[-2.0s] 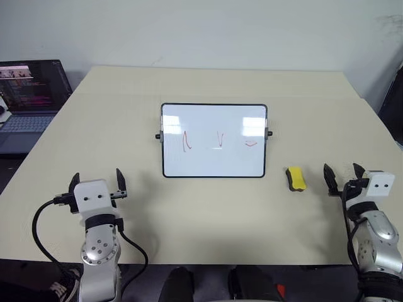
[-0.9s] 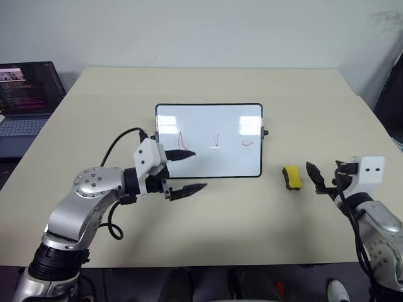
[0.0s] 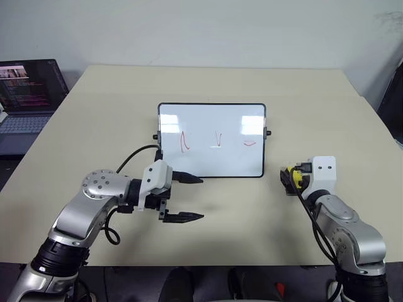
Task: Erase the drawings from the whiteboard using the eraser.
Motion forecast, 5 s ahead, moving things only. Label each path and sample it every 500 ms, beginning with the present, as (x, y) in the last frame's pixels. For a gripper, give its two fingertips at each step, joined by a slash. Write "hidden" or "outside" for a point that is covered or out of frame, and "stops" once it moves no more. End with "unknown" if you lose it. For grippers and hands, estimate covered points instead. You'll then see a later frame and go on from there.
yellow and black eraser: (295, 179) (295, 179) (294, 178) (283, 178) (259, 178) (240, 173) (220, 167) (203, 157) (185, 148) (187, 130) (183, 150)
left gripper: (204, 181)/(205, 216) (203, 183)/(205, 218) (205, 184)/(207, 218) (200, 182)/(205, 215) (186, 179)/(196, 207) (168, 171)/(182, 196) (150, 163)/(169, 184) (145, 162)/(164, 182) (139, 160)/(160, 179) (142, 159)/(162, 178) (144, 159)/(164, 179)
right gripper: (281, 170)/(307, 168) (283, 171)/(303, 169) (284, 171)/(300, 169) (271, 172)/(286, 169) (245, 175)/(259, 169) (227, 173)/(240, 164) (208, 167)/(220, 157) (192, 159)/(201, 148) (177, 151)/(182, 138) (180, 134)/(186, 122) (176, 154)/(181, 142)

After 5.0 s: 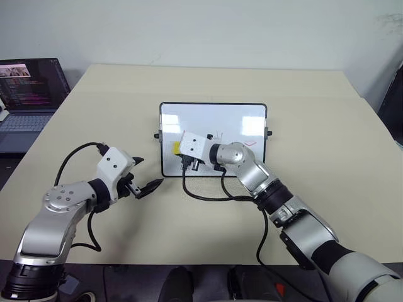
yellow and black eraser: (183, 150) (188, 145) (191, 141) (191, 142) (190, 152) (192, 158) (219, 164) (246, 171) (243, 157) (229, 136) (226, 131)
left gripper: (144, 159)/(164, 179) (148, 159)/(167, 179) (149, 160)/(168, 180) (152, 161)/(170, 182) (153, 162)/(171, 183) (156, 162)/(173, 184) (165, 157)/(181, 181) (174, 152)/(190, 178) (179, 147)/(194, 170) (179, 152)/(194, 176) (178, 156)/(193, 179)
right gripper: (176, 154)/(181, 142) (180, 149)/(186, 137) (183, 145)/(189, 133) (184, 147)/(189, 135) (184, 157)/(187, 145) (185, 164)/(188, 151) (209, 167)/(216, 156) (232, 171)/(245, 162) (229, 155)/(243, 146) (219, 136)/(230, 127) (217, 133)/(227, 123)

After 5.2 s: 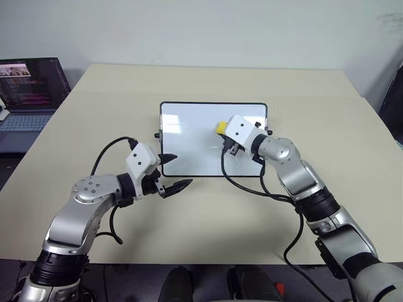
yellow and black eraser: (226, 131) (224, 138) (229, 148) (245, 145) (261, 141) (258, 142) (249, 148) (247, 155) (256, 154) (259, 143) (256, 145)
left gripper: (178, 157)/(193, 179) (178, 157)/(193, 179) (180, 154)/(195, 178) (189, 151)/(202, 176) (197, 149)/(209, 175) (199, 149)/(210, 175) (199, 150)/(211, 177) (200, 151)/(211, 177) (201, 152)/(212, 178) stops
right gripper: (217, 133)/(227, 123) (215, 141)/(224, 130) (219, 149)/(230, 138) (235, 144)/(247, 134) (251, 139)/(264, 130) (248, 140)/(261, 132) (240, 148)/(251, 139) (238, 155)/(248, 146) (247, 154)/(257, 145) (250, 143)/(261, 134) (247, 145)/(258, 136)

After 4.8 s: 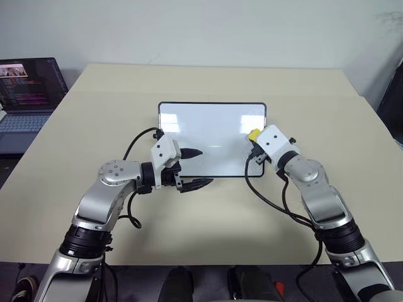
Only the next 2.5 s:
yellow and black eraser: (258, 139) (254, 155) (288, 172) (293, 174) (294, 176) (295, 177)
left gripper: (203, 153)/(214, 179) (204, 154)/(215, 180) (232, 162)/(236, 194) (219, 158)/(229, 185) (198, 153)/(216, 173) (170, 151)/(196, 162)
right gripper: (249, 139)/(259, 130) (244, 154)/(256, 146) (278, 168)/(294, 165) (275, 173)/(294, 168) (266, 181)/(291, 172) (266, 186)/(293, 176)

